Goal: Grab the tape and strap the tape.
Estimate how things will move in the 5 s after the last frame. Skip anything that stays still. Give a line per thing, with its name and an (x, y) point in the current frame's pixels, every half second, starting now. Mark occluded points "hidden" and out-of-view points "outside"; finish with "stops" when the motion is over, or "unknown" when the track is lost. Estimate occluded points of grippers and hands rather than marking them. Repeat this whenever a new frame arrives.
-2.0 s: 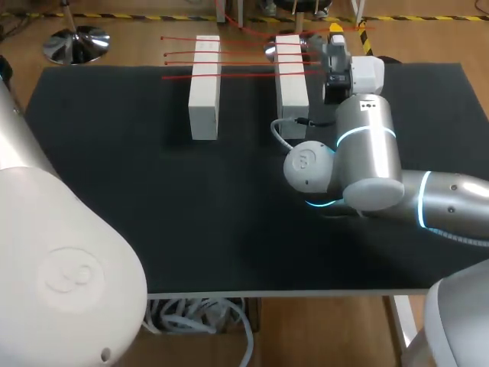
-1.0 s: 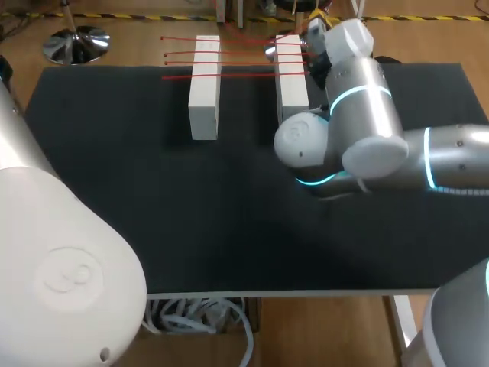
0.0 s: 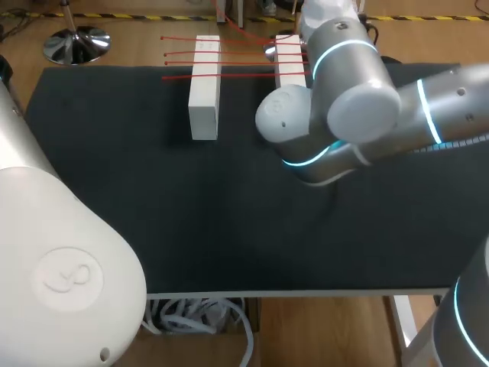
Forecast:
red cable tie: (260, 39) (258, 38) (257, 39) (256, 38) (250, 33) (241, 27) (235, 24) hidden hidden hidden hidden
robot's right gripper: (314, 4) (301, 2) outside outside outside outside outside outside outside outside outside

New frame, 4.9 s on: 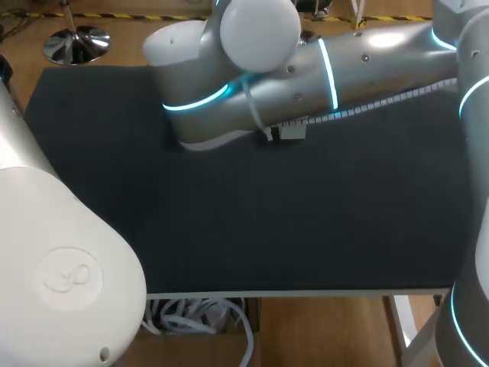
robot's right gripper: outside outside outside outside outside outside outside outside outside (226, 6) (257, 15)

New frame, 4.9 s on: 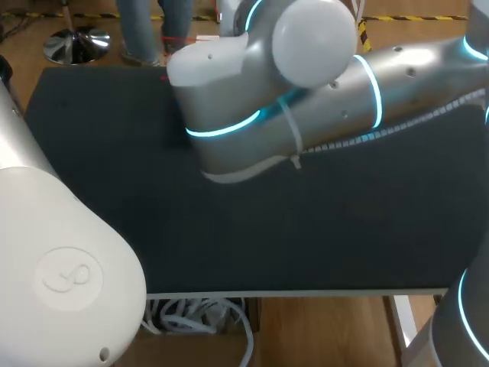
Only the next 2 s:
red cable tie: hidden (249, 36) (254, 37) (256, 41) (258, 45)
robot's left gripper: outside outside outside outside (166, 3)
robot's right gripper: (249, 16) (291, 12) (300, 10) stops

